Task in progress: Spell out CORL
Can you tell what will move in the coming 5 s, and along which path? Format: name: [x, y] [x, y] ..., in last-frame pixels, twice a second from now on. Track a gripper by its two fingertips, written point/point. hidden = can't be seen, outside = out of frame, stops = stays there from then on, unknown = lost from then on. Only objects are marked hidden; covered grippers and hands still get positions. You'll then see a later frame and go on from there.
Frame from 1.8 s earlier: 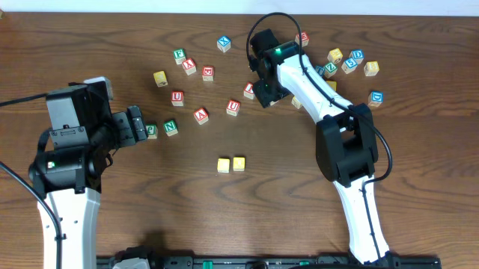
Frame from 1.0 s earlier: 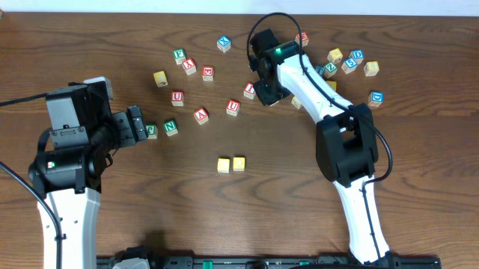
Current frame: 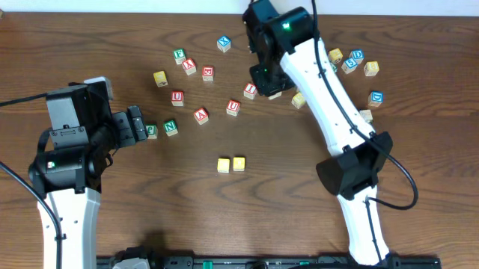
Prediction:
robot's right gripper: [271, 91]/[277, 89] [269, 95]/[277, 92] [264, 96]/[272, 93] [266, 115]/[273, 112] [272, 162]/[279, 161] [265, 170]/[272, 170] [261, 171]/[268, 172] [255, 165]/[261, 165] [254, 165]/[261, 165] [251, 164]/[258, 164] [249, 166]/[259, 166]

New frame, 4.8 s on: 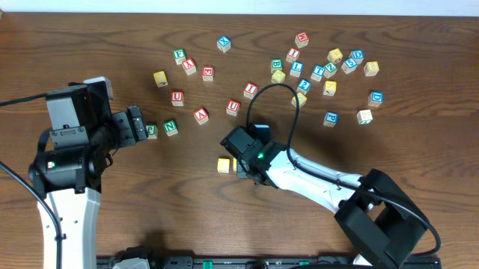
robot's right gripper: [250, 165]/[259, 165] [249, 167]/[260, 167] [248, 167]/[260, 167] [251, 169]/[262, 169] [248, 166]/[259, 166] [247, 166]/[260, 166] [249, 166]/[260, 166] [248, 163]/[260, 163] [240, 119]/[258, 118] [287, 52]/[308, 57] [282, 55]/[303, 60]

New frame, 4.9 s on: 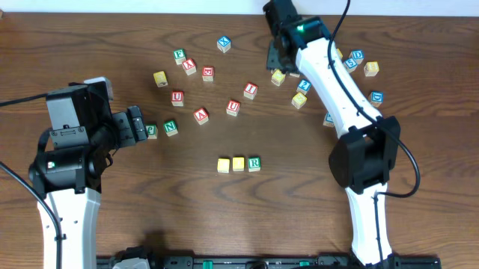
robot's right gripper: [278, 60]/[299, 64] [299, 48]/[320, 55] [292, 60]/[311, 67] [295, 55]/[314, 61] [292, 55]/[310, 61] [296, 55]/[314, 61] [294, 62]/[311, 67] [289, 63]/[305, 67] [288, 62]/[305, 66] [289, 64]/[304, 68] [293, 65]/[304, 68]

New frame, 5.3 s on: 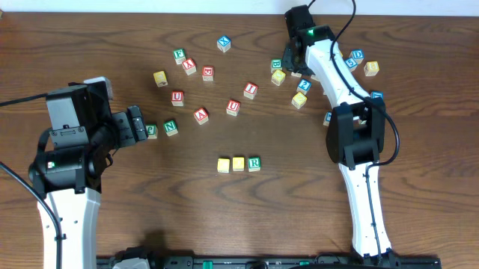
blue L letter block: [297, 69] [303, 72] [323, 80] [319, 84] [309, 78] hidden [293, 152] [279, 158] [272, 161] hidden hidden
robot's right gripper: [296, 65]/[303, 67] [299, 64]/[305, 66] [327, 74]/[335, 75] [310, 82]/[318, 81] [303, 76]/[311, 75] [306, 120]/[313, 120] [289, 148]/[296, 148] [275, 155]/[281, 155] [264, 160]/[271, 160] stops

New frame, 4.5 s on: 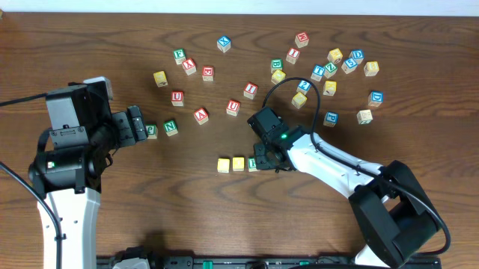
robot's right gripper: [265, 160]/[272, 159] [265, 160]/[272, 159] [262, 162]/[268, 162] [261, 162]/[270, 161] [262, 164]/[273, 163] [261, 163]/[272, 162] [261, 163]/[272, 162] [259, 161]/[271, 160] [260, 159]/[271, 158] [259, 153]/[270, 152] [272, 142]/[272, 142]

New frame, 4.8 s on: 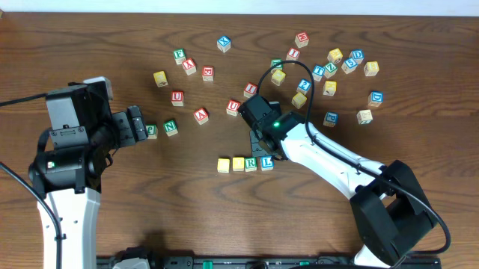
robot's right gripper: [268, 144]/[271, 144] [272, 142]/[272, 142] [274, 148]/[274, 148] [267, 153]/[267, 153] [271, 151]/[271, 151] [282, 164]/[282, 164] [276, 164]/[276, 164] [273, 163]/[273, 163] [269, 164]/[269, 164] stops

